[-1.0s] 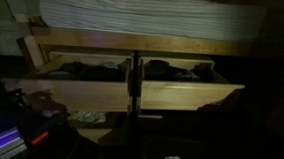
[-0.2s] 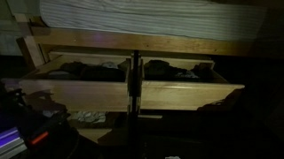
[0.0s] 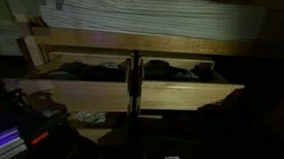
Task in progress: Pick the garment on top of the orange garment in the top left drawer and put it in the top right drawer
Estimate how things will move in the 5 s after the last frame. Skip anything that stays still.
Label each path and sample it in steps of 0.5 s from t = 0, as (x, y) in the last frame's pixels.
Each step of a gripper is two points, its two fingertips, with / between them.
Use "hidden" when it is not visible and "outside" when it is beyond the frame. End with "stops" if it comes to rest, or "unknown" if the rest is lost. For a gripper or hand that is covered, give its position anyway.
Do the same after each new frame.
gripper: outside (86, 32)/(70, 27) (76, 29)/(63, 26) (79, 47)/(68, 44) (93, 59)/(83, 57) (99, 62)/(88, 60) (103, 72)/(93, 69) (103, 79)/(93, 76) (104, 75)/(94, 72) (101, 76)/(94, 71) (99, 77)/(96, 75)

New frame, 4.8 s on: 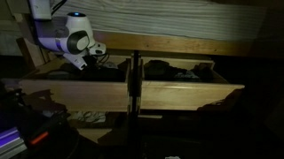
black garment: (102, 74) (102, 74) (106, 72) (125, 59) (165, 44) (202, 29) (197, 33) (193, 37) (190, 43) (191, 54) (192, 64)
gripper: (98, 77)/(94, 73) (99, 79)/(99, 79) (107, 69)/(107, 69) (121, 34)/(121, 34) outside outside outside outside (193, 24)/(192, 24) (191, 44)/(190, 44) (195, 42)/(193, 41)

